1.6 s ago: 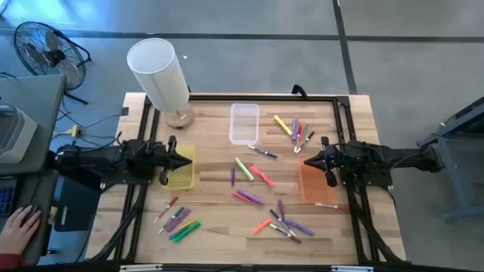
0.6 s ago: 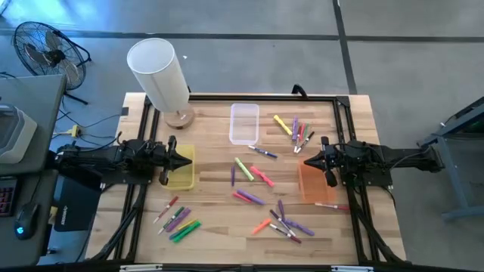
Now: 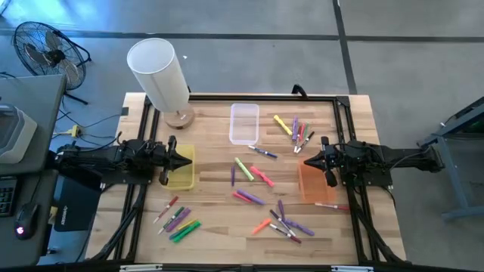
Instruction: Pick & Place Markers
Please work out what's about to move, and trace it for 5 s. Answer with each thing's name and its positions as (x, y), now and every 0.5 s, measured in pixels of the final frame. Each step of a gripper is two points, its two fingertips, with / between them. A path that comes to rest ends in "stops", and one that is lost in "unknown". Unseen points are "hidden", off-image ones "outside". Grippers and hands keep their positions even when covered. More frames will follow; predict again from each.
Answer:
robot's right gripper: (304, 163)/(304, 163) (304, 163)/(304, 163) (304, 163)/(304, 163) (304, 163)/(304, 163) (304, 163)/(304, 163) (304, 163)/(304, 163) (304, 163)/(304, 163) (304, 161)/(304, 161) (303, 157)/(303, 157) (296, 121)/(296, 121) (278, 115)/(281, 112)

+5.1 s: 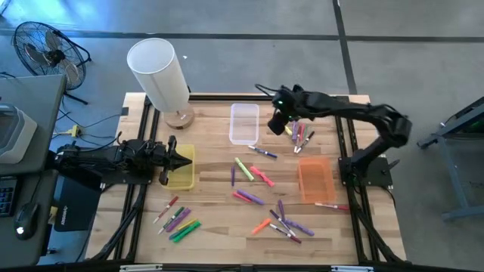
yellow highlighter: (283, 125) (283, 125) (283, 125) (283, 125) (283, 125) (286, 123) (300, 136) (318, 167) (316, 180) stops
robot's right gripper: (277, 118)/(281, 114) (281, 124)/(286, 119) (281, 126)/(286, 122) (282, 128)/(284, 127) (282, 129)/(284, 128) (283, 125)/(285, 123) (301, 137)/(303, 135) (314, 173)/(316, 172) (314, 181)/(318, 179) (314, 180)/(318, 178) (314, 176)/(314, 176)

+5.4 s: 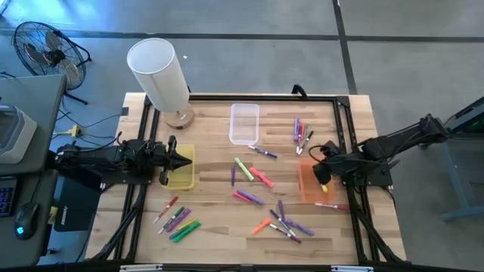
thin dark purple marker: (233, 176) (233, 176) (233, 176) (233, 176) (233, 176) hidden hidden hidden (209, 173) (197, 171) (197, 171)
robot's left gripper: (192, 163)/(192, 163) (192, 157)/(192, 157) (195, 146)/(195, 149) (216, 150)/(217, 159) (238, 164)/(234, 172) (237, 169)/(231, 175) (238, 172)/(231, 176) (238, 175)/(231, 179) (235, 175)/(229, 180) (239, 172)/(236, 180) (232, 172)/(232, 180)
robot's right gripper: (313, 167)/(313, 167) (308, 157)/(308, 157) (307, 152)/(307, 152) stops

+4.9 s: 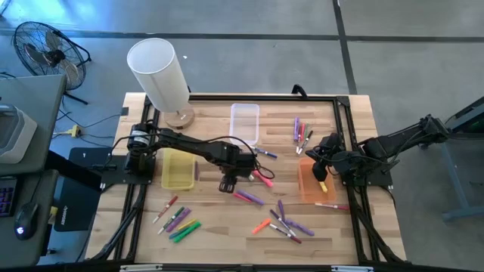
yellow plastic container: (178, 167) (178, 167) (175, 167) (172, 168) (171, 168) stops
robot's left gripper: (236, 172)/(234, 180) (215, 167)/(219, 175) (196, 166)/(198, 174) (191, 168)/(193, 176) (193, 172)/(196, 179) (209, 171)/(213, 176) (202, 172)/(202, 172) (187, 174)/(187, 174) (188, 175)/(188, 175) (204, 169)/(204, 169) (217, 166)/(218, 168)

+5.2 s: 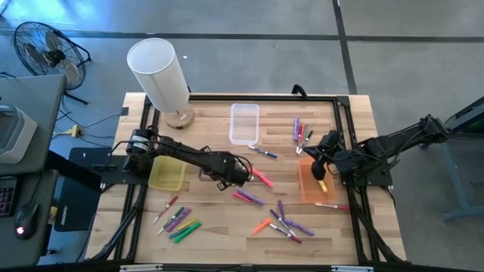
thin dark purple marker: (202, 168) hidden hidden hidden hidden hidden hidden hidden hidden (179, 172) (179, 172)
robot's left gripper: (211, 163)/(214, 168) (202, 166)/(208, 171) (199, 168)/(205, 173) (204, 173)/(205, 175) (207, 169)/(208, 170) (178, 161)/(179, 162) (174, 171)/(175, 172) (170, 165)/(177, 169) (207, 156)/(207, 156) (219, 166)/(219, 166) (219, 158)/(219, 158)
robot's right gripper: (303, 149)/(303, 149) (303, 150)/(303, 149) (303, 149)/(303, 149) (303, 149)/(303, 149) (292, 156)/(292, 156) (284, 160)/(284, 159) (283, 158)/(283, 158) (282, 157)/(282, 157) (282, 156)/(282, 156) (281, 151)/(281, 150) (288, 118)/(288, 118)

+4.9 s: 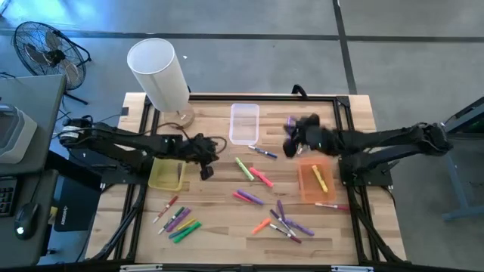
light purple highlighter: (289, 128) (288, 128) (292, 128) (294, 129) (294, 130) (299, 130) (309, 155) (312, 176) (308, 183) stops
white pen with brown cap: (306, 142) (306, 142) (306, 142) (306, 142) (310, 143) (321, 144) hidden hidden (337, 146) stops
robot's left gripper: (219, 159)/(219, 159) (219, 161)/(219, 161) (218, 162)/(218, 162) (218, 162)/(218, 162) (218, 162)/(218, 162) (219, 160)/(219, 160) (221, 159)/(221, 159) (221, 158)/(221, 158) (221, 158)/(221, 158) (223, 151)/(223, 155) (220, 164)/(221, 169)
robot's right gripper: (284, 125)/(284, 125) (283, 109)/(287, 107) (287, 122)/(294, 119) (290, 126)/(297, 124) (291, 129)/(293, 128) (289, 119)/(291, 118) (309, 147)/(311, 146) (308, 172)/(310, 171) (308, 176)/(313, 174) (308, 172)/(311, 170) (294, 153)/(296, 150)

